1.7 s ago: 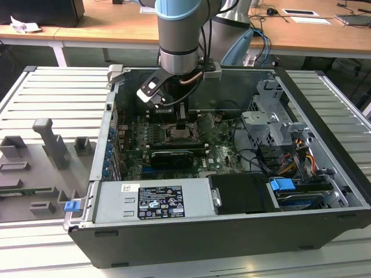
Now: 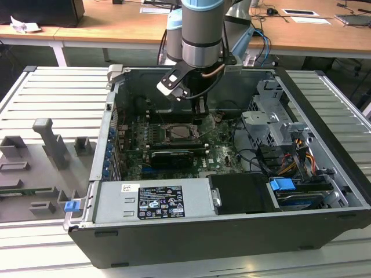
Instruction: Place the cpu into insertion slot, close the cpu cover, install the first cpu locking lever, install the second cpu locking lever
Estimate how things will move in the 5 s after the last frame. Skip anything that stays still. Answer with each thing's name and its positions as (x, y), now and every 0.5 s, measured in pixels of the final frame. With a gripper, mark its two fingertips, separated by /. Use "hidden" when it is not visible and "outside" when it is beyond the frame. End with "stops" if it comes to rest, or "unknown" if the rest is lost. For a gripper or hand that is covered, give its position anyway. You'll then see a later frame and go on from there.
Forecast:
gripper: (197, 126)/(197, 126) (197, 125)/(197, 125) (199, 125)/(199, 124) (203, 124)/(202, 124) (206, 124)/(206, 124) (207, 122)/(207, 122) (210, 121)/(210, 121) (214, 121)/(214, 121) (219, 121)/(219, 121) (222, 121)/(222, 121) (222, 124)/(222, 123)

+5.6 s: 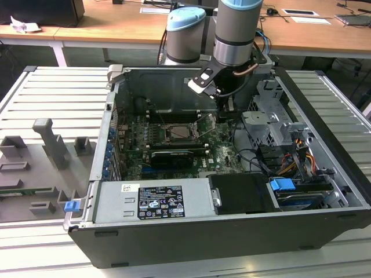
metal CPU socket cover: (203, 126) (203, 126) (203, 125) (202, 125) (201, 124) (200, 124) (199, 124) (197, 124) (195, 124) (194, 123) (189, 127)
gripper: (221, 124)/(221, 124) (220, 124)/(220, 123) (218, 123)/(218, 123) (217, 124)/(216, 123) (215, 124)/(215, 123) (213, 124)/(213, 123) (211, 124)/(211, 124) (209, 124)/(209, 124) (206, 124)/(206, 124) (203, 124)/(202, 124) (199, 124)/(198, 124)

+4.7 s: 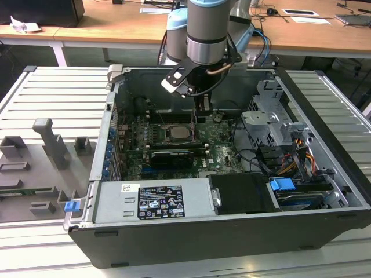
metal CPU socket cover: (193, 123) (186, 129) (181, 132) stops
gripper: (201, 124)/(201, 124) (196, 124)/(196, 124) (192, 124)/(192, 124) (191, 126)/(190, 125) (189, 126)/(189, 126) (187, 127)/(187, 127) (184, 127)/(184, 127) (181, 128)/(181, 128) stops

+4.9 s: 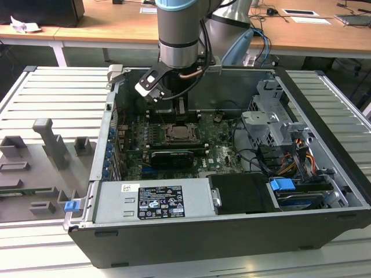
gripper: (180, 127)/(180, 127) (180, 124)/(180, 124) (180, 121)/(180, 121) (180, 117)/(180, 117) stops

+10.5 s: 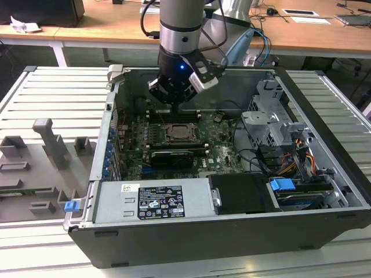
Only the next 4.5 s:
gripper: (174, 116)/(174, 116) (172, 116)/(171, 116) (170, 116)/(170, 116) (169, 116)/(169, 116) (167, 116)/(166, 116) (160, 117)/(160, 117) (156, 117)/(156, 117) (152, 117)/(152, 117) (152, 115)/(151, 115) (152, 114)/(152, 114)

